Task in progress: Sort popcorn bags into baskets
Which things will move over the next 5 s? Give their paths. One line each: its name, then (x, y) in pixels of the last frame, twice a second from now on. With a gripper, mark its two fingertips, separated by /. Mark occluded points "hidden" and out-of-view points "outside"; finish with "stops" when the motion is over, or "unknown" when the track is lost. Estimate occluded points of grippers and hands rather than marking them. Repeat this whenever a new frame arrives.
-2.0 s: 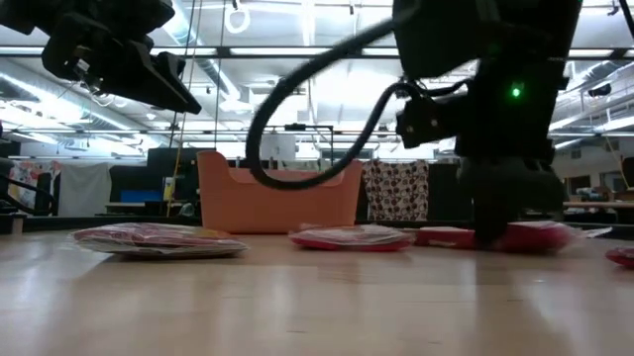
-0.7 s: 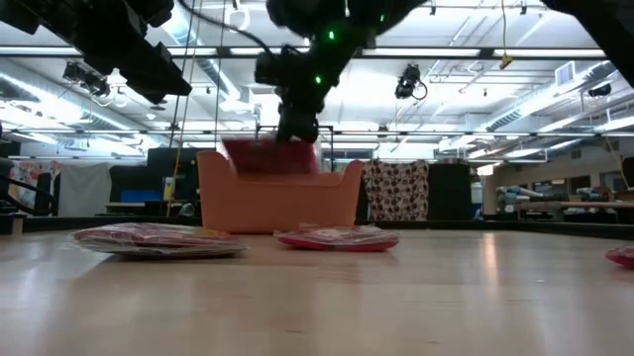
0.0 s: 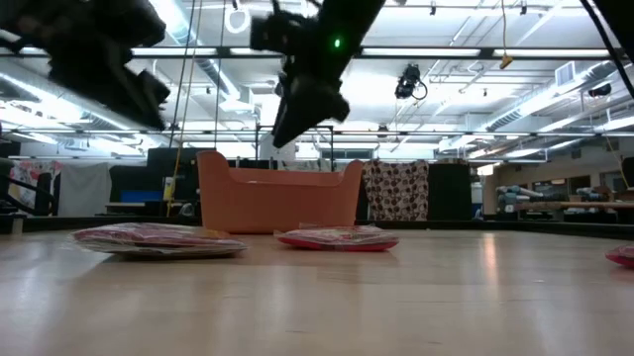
red popcorn bag: (158, 240) (158, 240) (160, 236) (205, 206) (254, 168) (274, 135) (294, 101) (309, 84) (305, 131) (299, 167) (285, 154)
robot's left gripper: (164, 125)/(149, 116) (138, 195)/(108, 210) (152, 223)/(128, 243) (160, 209)/(159, 210) (189, 187)/(189, 187) (192, 180)/(191, 180) (187, 158)/(181, 159) (175, 92)/(162, 88) (179, 78)/(165, 72) (182, 81)/(170, 73) (186, 79)/(174, 72)
robot's right gripper: (276, 143)/(276, 134) (301, 142)/(301, 132) (300, 143)/(302, 133) (256, 102)/(259, 96) (264, 94)/(266, 85) (272, 164)/(273, 150) (289, 147)/(289, 145) (323, 79)/(323, 76) (285, 119)/(285, 117) (329, 160)/(328, 150) (325, 156)/(324, 147)

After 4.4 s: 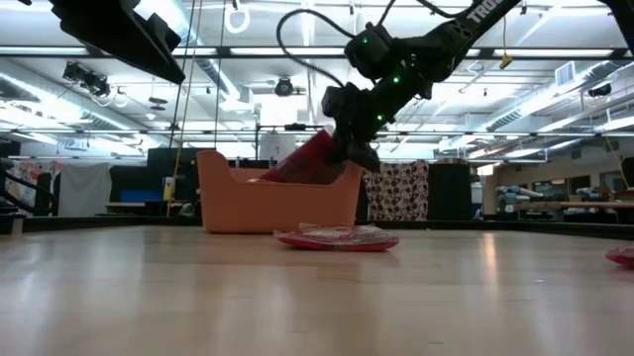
red popcorn bag: (302, 169) (288, 156) (273, 144) (266, 140) (287, 173) (285, 188) stops
red popcorn bag: (337, 238) (337, 238) (337, 238) (337, 238) (337, 238) (337, 238) (337, 238) (337, 238) (333, 233) (324, 218) (315, 204)
robot's left gripper: (182, 80)/(170, 73) (184, 79)/(172, 72) (186, 80)/(175, 74) (182, 85)/(172, 79) (181, 86)/(171, 78) (182, 86)/(172, 78) (205, 91)/(197, 89) (242, 162)/(226, 178) (266, 208)/(256, 224) (270, 210)/(261, 224) (259, 202)/(248, 215)
robot's right gripper: (324, 160)/(323, 152) (332, 157)/(331, 146) (313, 148)/(313, 148) (284, 103)/(284, 103) (322, 155)/(321, 148) (351, 148)/(351, 138) (328, 152)/(326, 142) (397, 201)/(383, 190) (387, 230)/(369, 211) (367, 245)/(353, 232) (343, 232)/(342, 232)

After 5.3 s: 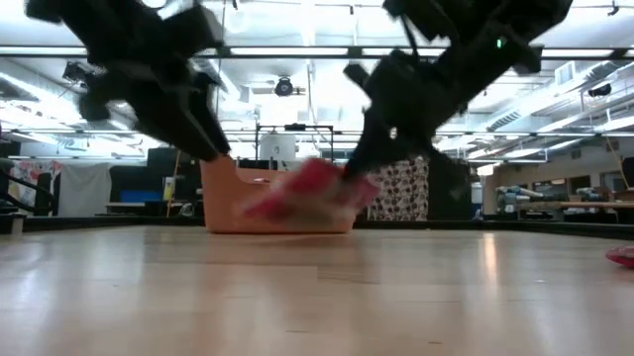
red popcorn bag: (309, 196) (303, 146) (295, 158) (290, 179) stops
red popcorn bag: (627, 257) (627, 257) (627, 257) (627, 257) (627, 257) (627, 257) (627, 257) (625, 255) (619, 249) (572, 232) (462, 198)
robot's left gripper: (231, 153)/(220, 161) (211, 100)/(201, 97) (214, 98)/(205, 94) (207, 104)/(196, 101) (204, 106)/(191, 104) (224, 83)/(210, 83) (238, 88)/(230, 88) (233, 93)/(224, 91) (228, 98)/(219, 95) (225, 100)/(215, 98) (197, 99)/(181, 93)
robot's right gripper: (342, 176)/(341, 176) (322, 102)/(322, 102) (297, 146)/(297, 146) (298, 131)/(298, 122) (412, 123)/(398, 120) outside outside outside outside outside (470, 121)/(470, 121)

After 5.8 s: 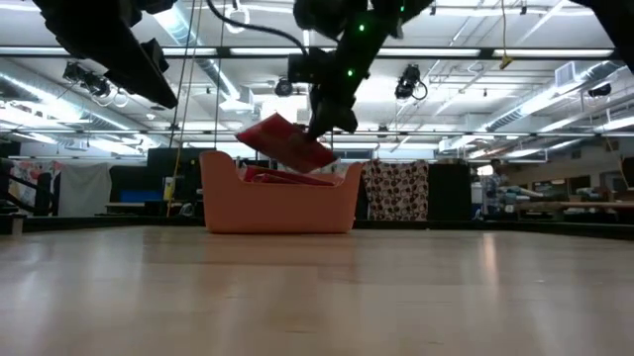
red popcorn bag: (286, 143) (291, 173) stops
robot's left gripper: (174, 104)/(160, 89) (183, 93)/(171, 73) (191, 72)/(176, 58) (195, 42)/(179, 25) (186, 77)/(173, 61) (169, 93)/(159, 78) (160, 106)/(150, 91) (159, 103)/(147, 88) (145, 90)/(125, 75) stops
robot's right gripper: (308, 137)/(308, 137) (301, 164)/(302, 161) (315, 127)/(317, 125) (344, 107)/(346, 108) (401, 66)/(402, 71) (440, 82)/(440, 88) (462, 98)/(462, 105) (470, 94)/(470, 100) (470, 103)/(472, 107) stops

